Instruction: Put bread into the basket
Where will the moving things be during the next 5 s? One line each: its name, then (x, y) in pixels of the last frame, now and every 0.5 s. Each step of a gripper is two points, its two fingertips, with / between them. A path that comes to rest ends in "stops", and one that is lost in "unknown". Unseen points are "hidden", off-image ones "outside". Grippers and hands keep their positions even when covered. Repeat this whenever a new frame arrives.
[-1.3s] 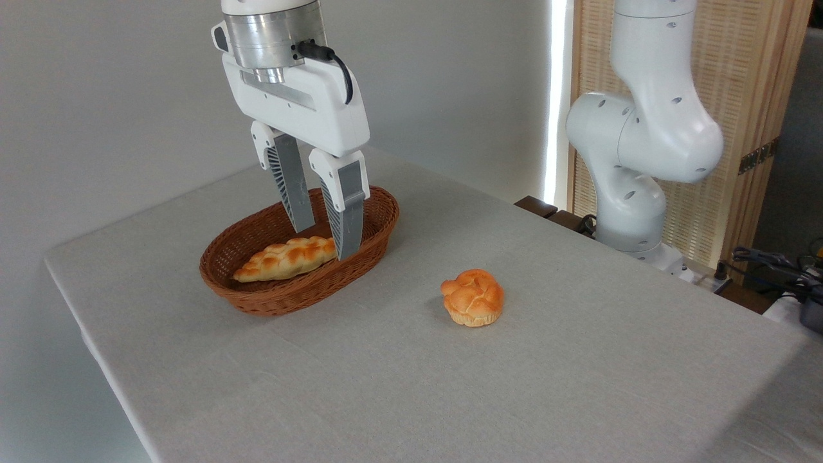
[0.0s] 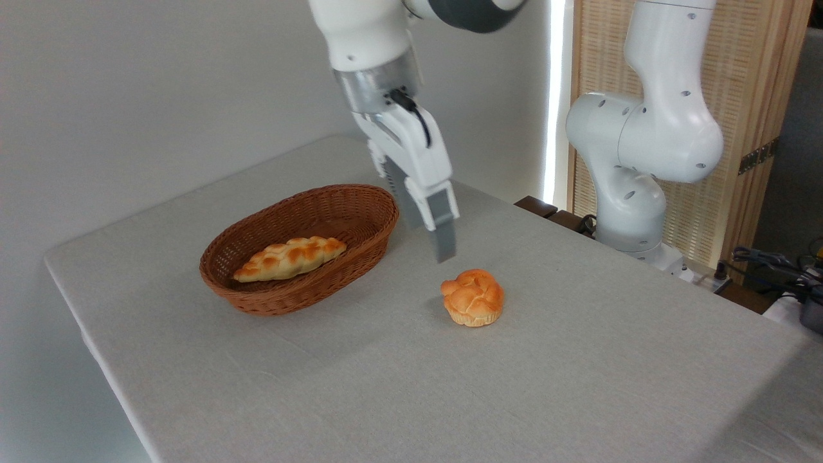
round orange bread roll: (472, 297) (472, 297) (471, 297) (467, 298) (464, 298) (415, 252) (349, 200) (324, 199) (327, 215) (331, 221) (332, 221)
white gripper with gray fingers: (415, 228)/(446, 258) (448, 257)/(476, 287) (466, 276)/(492, 304) (465, 280)/(486, 304) (463, 283)/(481, 304) (416, 239)/(431, 257) (351, 189)/(366, 205) (324, 190)/(338, 204) (326, 199)/(343, 217) (306, 191)/(333, 217) (295, 198)/(333, 228)

